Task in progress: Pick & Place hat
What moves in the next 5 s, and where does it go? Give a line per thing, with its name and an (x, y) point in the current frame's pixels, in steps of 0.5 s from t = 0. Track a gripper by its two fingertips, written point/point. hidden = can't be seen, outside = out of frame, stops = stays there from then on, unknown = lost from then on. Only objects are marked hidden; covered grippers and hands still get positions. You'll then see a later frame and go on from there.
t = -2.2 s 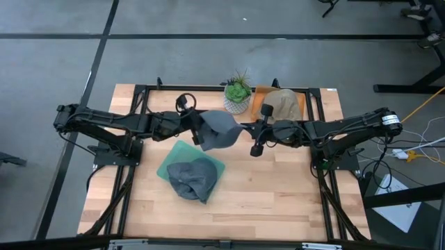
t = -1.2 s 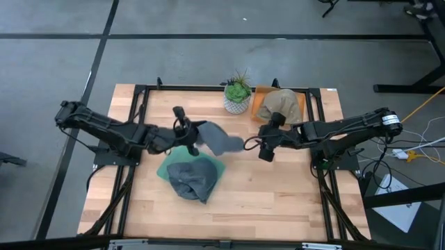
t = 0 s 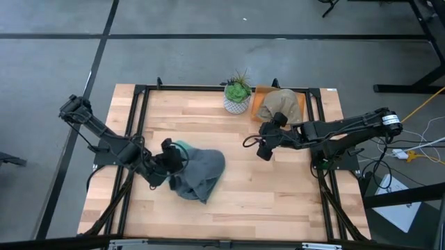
blue-grey hat: (202, 167) (196, 169) (191, 172) (189, 173) stops
robot's left gripper: (192, 162)/(192, 162) (182, 169)/(182, 169) (181, 175)/(181, 175) (182, 168)/(182, 168) (187, 157)/(187, 157) (193, 165)/(193, 165) (186, 177)/(186, 178) (185, 165)/(185, 169) (186, 164)/(186, 164) (187, 163)/(187, 163) (185, 167)/(185, 167)
robot's right gripper: (255, 139)/(260, 128) (255, 139)/(260, 128) (255, 139)/(260, 128) (255, 139)/(260, 128) (255, 139)/(260, 128) (255, 139)/(260, 128) (252, 139)/(257, 128) (225, 157)/(226, 145) (207, 173)/(207, 160) (198, 181)/(199, 169) (200, 175)/(200, 173)

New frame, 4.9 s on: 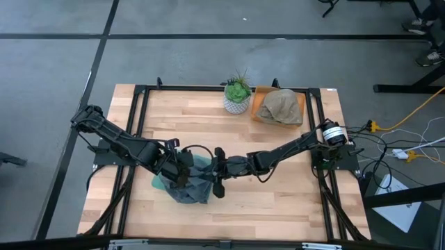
blue-grey hat: (188, 176) (189, 172) (191, 167) (191, 166) (192, 165) (193, 163) (194, 157) (193, 153) stops
dark grey hat: (188, 182) (190, 177) (192, 173) (192, 173) (193, 173) (193, 173) (194, 167) (194, 162) (195, 158) stops
green tray: (185, 174) (186, 170) (186, 166) (187, 167) (187, 167) (187, 168) (188, 162) (189, 158) (189, 154) stops
robot's left gripper: (186, 165)/(186, 165) (183, 158)/(183, 159) (183, 156)/(183, 156) (185, 152)/(185, 152) (186, 152)/(186, 153) (186, 154)/(186, 155) (187, 144)/(187, 144) (185, 138)/(185, 138) stops
robot's right gripper: (199, 177)/(199, 171) (204, 160)/(204, 160) (207, 169)/(207, 164) (212, 164)/(213, 153) (204, 167)/(206, 157) (204, 156)/(204, 156) (204, 147)/(204, 147) (205, 142)/(205, 142) (208, 140)/(208, 139) (209, 143)/(209, 143) (211, 146)/(211, 145)

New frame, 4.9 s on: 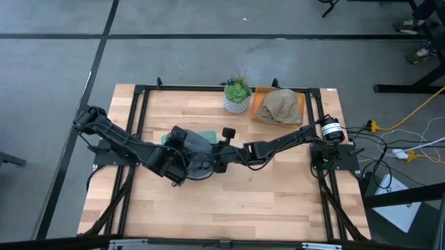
robot's left gripper: (183, 139)/(183, 139) (186, 145)/(185, 145) (186, 156)/(186, 157) (188, 155)/(186, 165) (196, 167)/(194, 179) (204, 158)/(202, 172) (207, 149)/(206, 163) (188, 136)/(185, 148) (179, 135)/(177, 147) (178, 144)/(175, 155) (178, 146)/(175, 158)
robot's right gripper: (211, 146)/(211, 145) (212, 149)/(212, 147) (213, 157)/(214, 155) (221, 161)/(221, 159) (233, 165)/(233, 163) (251, 171)/(250, 169) (265, 168)/(264, 166) (272, 163)/(271, 161) (274, 154)/(273, 152) (273, 148)/(273, 146) (273, 148)/(273, 146)

